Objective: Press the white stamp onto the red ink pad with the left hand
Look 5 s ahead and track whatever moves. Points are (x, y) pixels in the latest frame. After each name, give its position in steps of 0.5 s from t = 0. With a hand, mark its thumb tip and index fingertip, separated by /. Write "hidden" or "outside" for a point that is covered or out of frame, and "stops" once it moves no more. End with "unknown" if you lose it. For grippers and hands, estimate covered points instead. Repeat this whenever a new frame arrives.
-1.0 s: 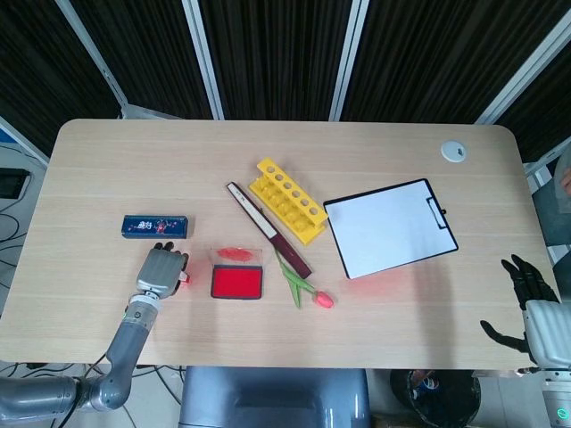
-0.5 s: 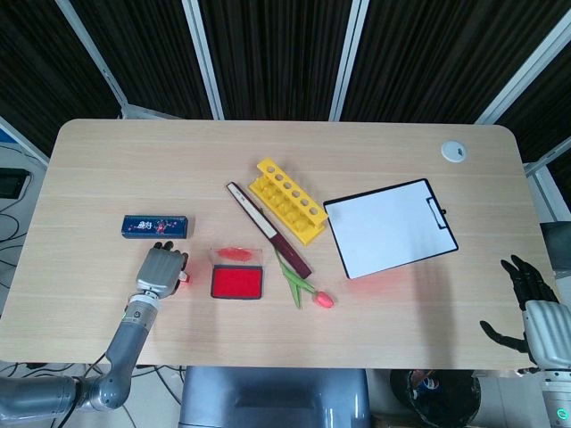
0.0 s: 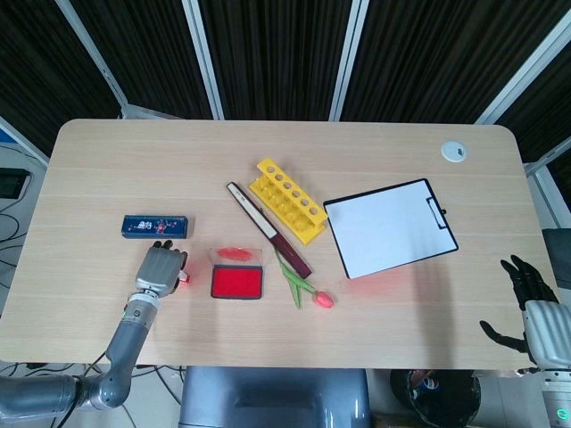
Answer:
white stamp with red base: (181, 276) (181, 276) (182, 276) (184, 274) (203, 277) (224, 281) (228, 277) (228, 277) (228, 276) (228, 277) (221, 272)
left robot hand: (178, 281)/(186, 254) (178, 281)/(186, 255) (179, 280)/(186, 257) (182, 279)/(188, 261) (203, 281)/(207, 267) (222, 285)/(227, 272) (227, 282)/(233, 267) (227, 283)/(234, 268) (227, 281)/(234, 266) (227, 282)/(233, 267) (220, 278)/(226, 264)

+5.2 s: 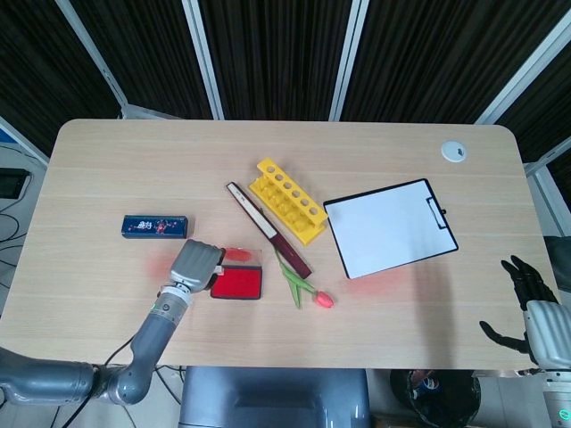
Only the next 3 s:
white stamp with red base: (216, 269) (181, 275) (178, 276) stops
left robot hand: (216, 275)/(221, 260) (179, 279)/(184, 265) (176, 282)/(181, 267) (177, 283)/(183, 268) (176, 284)/(182, 268) (174, 283)/(181, 265) (170, 287)/(179, 260)

